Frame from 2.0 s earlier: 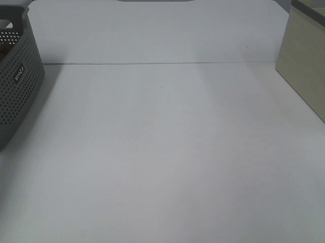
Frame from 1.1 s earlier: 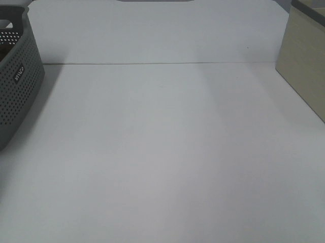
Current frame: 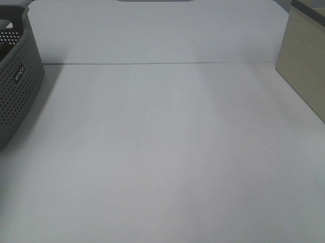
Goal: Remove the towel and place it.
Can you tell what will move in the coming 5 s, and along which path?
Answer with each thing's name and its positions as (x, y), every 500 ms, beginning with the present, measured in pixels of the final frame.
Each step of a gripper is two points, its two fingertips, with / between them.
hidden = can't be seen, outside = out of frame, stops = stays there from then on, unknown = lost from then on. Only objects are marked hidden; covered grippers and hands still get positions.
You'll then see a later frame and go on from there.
brown towel: (4, 50) (4, 50) (29, 46) (55, 41) (91, 50) (103, 47) (109, 52) (112, 53) (119, 35) (143, 50) (171, 47)
right gripper: outside outside outside (254, 97)/(284, 47) (202, 77)/(211, 43) (170, 61)/(180, 37) (156, 71)/(170, 52) (161, 65)/(164, 61) (191, 30)/(193, 26) outside outside

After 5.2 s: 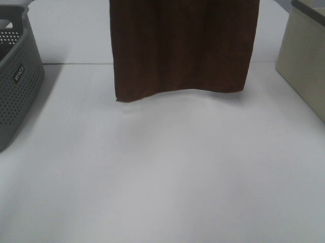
brown towel: (182, 46) (175, 39) (172, 38) (168, 37) (158, 37) (146, 38) (146, 41) (155, 44) (155, 49) (150, 58) (152, 87)

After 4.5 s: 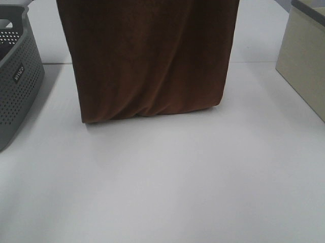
brown towel: (150, 56) (152, 85) (153, 114) (155, 143) (160, 156) (165, 170) (168, 178) stops
right gripper: outside outside outside (308, 107)/(311, 104) outside outside outside outside outside outside (256, 116)/(291, 118)

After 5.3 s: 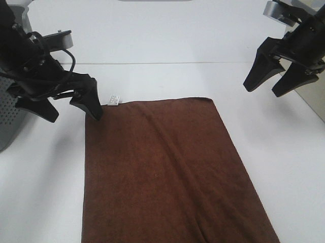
brown towel: (169, 179) (169, 179) (169, 179) (169, 179) (169, 179) (169, 179) (169, 179) (169, 179) (169, 179) (163, 173) (155, 164)
left gripper: (54, 120)/(99, 119) (62, 115)/(100, 112) (66, 118)/(103, 115) (68, 118)/(104, 115) (73, 116)/(109, 110) (88, 115)/(115, 110) (94, 115)/(116, 111) (97, 116)/(109, 114) (100, 115)/(103, 114) (100, 96)/(103, 95) (104, 72)/(107, 71)
right gripper: (247, 90)/(276, 95) (233, 85)/(258, 90) (226, 89)/(250, 92) (212, 97)/(236, 99) (204, 98)/(226, 99) (194, 100)/(216, 99) (191, 101)/(213, 100) (198, 101)/(210, 101) (205, 102)/(208, 102) (205, 90)/(208, 90) (206, 72)/(209, 72)

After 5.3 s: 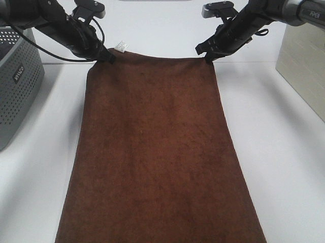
left gripper: (110, 62)/(113, 61) (112, 57)/(116, 55) (121, 63)/(124, 60) (122, 66)/(125, 63) (123, 69)/(126, 66) (123, 68)/(126, 65) (123, 68)/(127, 64) (110, 35)/(114, 30) outside outside outside
right gripper: (207, 61)/(210, 61) (205, 47)/(208, 48) (195, 49)/(199, 51) (193, 51)/(197, 54) (192, 53)/(195, 56) (192, 54)/(199, 59) (195, 55)/(205, 62) (217, 25)/(242, 26) outside outside outside

